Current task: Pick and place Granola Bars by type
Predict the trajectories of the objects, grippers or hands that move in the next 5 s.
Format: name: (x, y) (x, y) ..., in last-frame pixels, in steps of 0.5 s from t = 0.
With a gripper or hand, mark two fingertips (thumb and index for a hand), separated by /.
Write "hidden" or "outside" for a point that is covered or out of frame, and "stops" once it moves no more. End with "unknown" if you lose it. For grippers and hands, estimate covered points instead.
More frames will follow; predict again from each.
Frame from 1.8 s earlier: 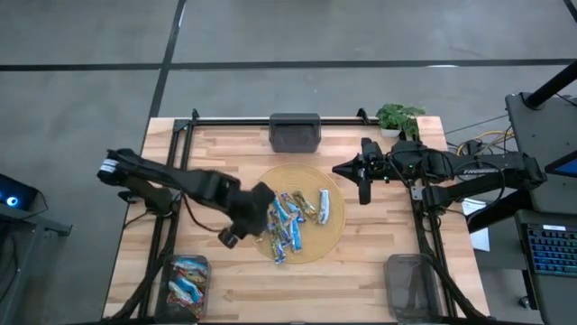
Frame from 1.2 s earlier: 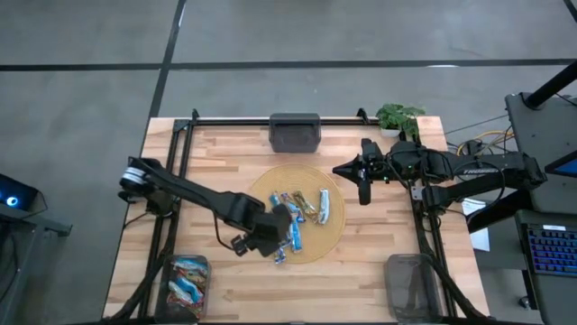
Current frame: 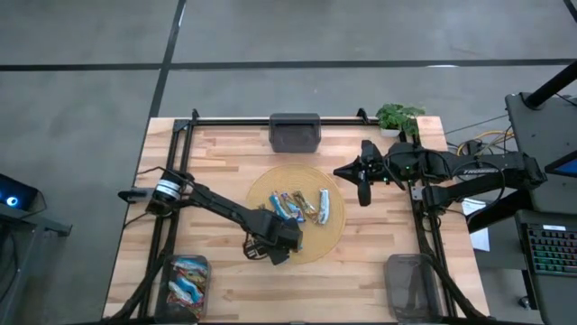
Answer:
robot's left gripper: (280, 243)/(270, 248) (278, 242)/(272, 245) (277, 240)/(274, 241) (289, 213)/(287, 215) (295, 137)/(294, 140) (296, 105)/(297, 109) (300, 117)/(300, 120) (297, 115)/(297, 118) (288, 120)/(290, 125) (293, 136)/(293, 137) (271, 156)/(271, 156)

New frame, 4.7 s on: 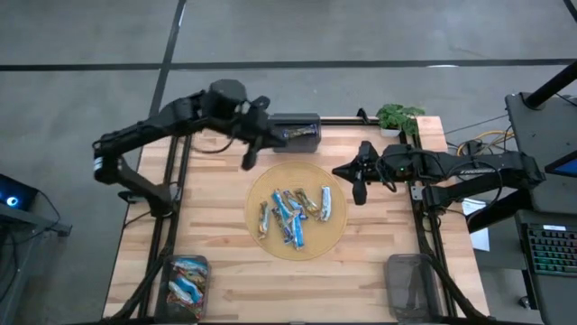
granola bar in blue and white wrapper: (295, 205) (295, 205) (295, 205) (295, 205) (295, 205) (295, 205) (295, 205) (295, 205) (296, 197) (299, 163) (301, 131)
robot's left gripper: (286, 145)/(286, 145) (264, 156)/(264, 156) (256, 156)/(256, 156) (256, 156)/(256, 156) (255, 157)/(255, 157) (255, 158)/(255, 158) (255, 158)/(255, 158) (255, 158)/(255, 158) (253, 155)/(253, 155) (249, 153)/(249, 153) (249, 153)/(249, 153)
robot's right gripper: (332, 171)/(332, 171) (322, 173)/(323, 171) (301, 186)/(308, 176) (289, 196)/(299, 187) (286, 204)/(295, 195) (291, 207)/(300, 199) (289, 210)/(298, 202) (293, 208)/(298, 204) (293, 204)/(295, 202) (296, 159)/(298, 158) (296, 121)/(298, 120)

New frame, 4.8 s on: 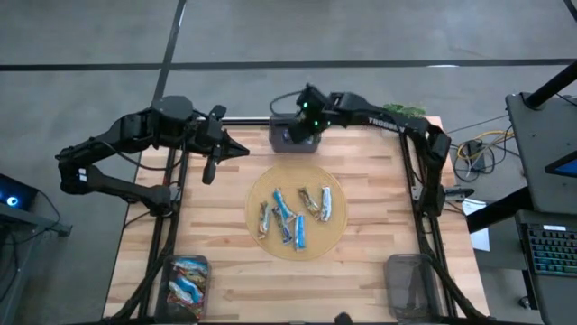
granola bar in blue and white wrapper: (303, 131) (299, 130) (294, 132) (289, 136) stops
robot's left gripper: (249, 153)/(249, 153) (249, 150)/(249, 150) (249, 149)/(249, 149) (249, 149)/(249, 149) (249, 149)/(249, 149) (252, 158)/(252, 159) (269, 184)/(265, 194) (284, 209)/(278, 219) (284, 220)/(276, 227) (284, 219)/(276, 225) (283, 214)/(276, 220)
robot's right gripper: (302, 130)/(304, 130) (293, 117)/(295, 117) (290, 123)/(296, 121) (286, 124)/(290, 120) (292, 140)/(292, 139) (306, 172)/(306, 171) (321, 169)/(321, 169) (340, 152)/(340, 152) stops

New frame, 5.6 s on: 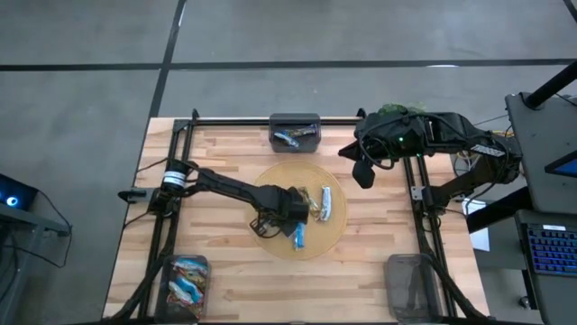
granola bar in clear and blue wrapper: hidden hidden (299, 124) (293, 109) (291, 125) (291, 130) (293, 133) stops
robot's left gripper: (278, 214)/(277, 216) (292, 195)/(290, 197) (294, 134)/(294, 136) (289, 112)/(290, 113) (283, 132)/(283, 134) (283, 129)/(285, 135) (287, 139)/(287, 139) (285, 156)/(285, 156) (267, 179)/(267, 179) (271, 185)/(271, 185) (260, 182)/(260, 182)

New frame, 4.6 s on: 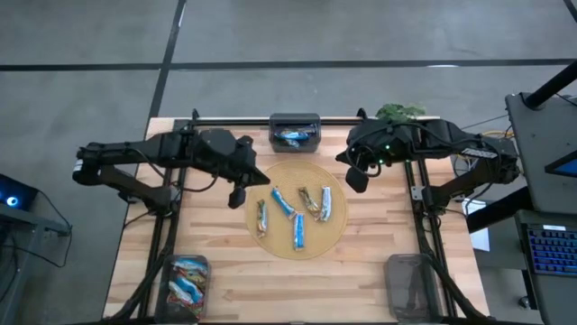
granola bar in white and light blue wrapper: (325, 204) (325, 204) (325, 204) (325, 204) (325, 204) (326, 204) (327, 203) (328, 202) (333, 194) (350, 199) (368, 226)
robot's left gripper: (270, 182)/(270, 182) (260, 181)/(260, 181) stops
robot's right gripper: (337, 158)/(337, 158) (334, 163)/(334, 162) (333, 183)/(335, 181) (323, 198)/(336, 192) (318, 201)/(333, 198) (320, 202)/(333, 200) (321, 204)/(331, 202) (324, 203)/(328, 203) (333, 195)/(335, 194) (344, 199)/(345, 197) (363, 228)/(363, 226)

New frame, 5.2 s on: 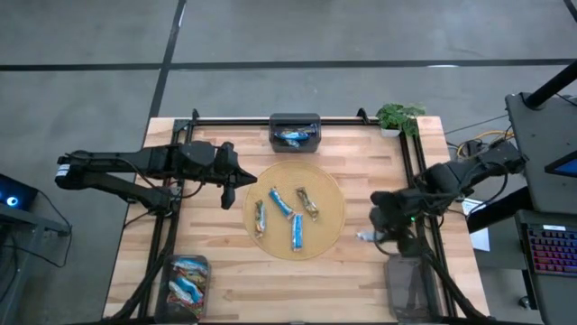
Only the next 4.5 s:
granola bar in white and light blue wrapper: (375, 237) (408, 272) (404, 276) (415, 277) (414, 279) (408, 283) hidden (398, 292) stops
passer-by's hand: outside outside outside outside outside outside outside outside (23, 114)/(32, 132) (19, 65)/(30, 79)
robot's right gripper: (379, 242)/(377, 239) (414, 273)/(411, 271) (413, 284)/(411, 281) (422, 289)/(423, 287) (423, 288)/(424, 287) (411, 297)/(412, 296) (402, 298)/(411, 293) (375, 272)/(380, 267) (361, 239)/(365, 234) (367, 197)/(368, 197)

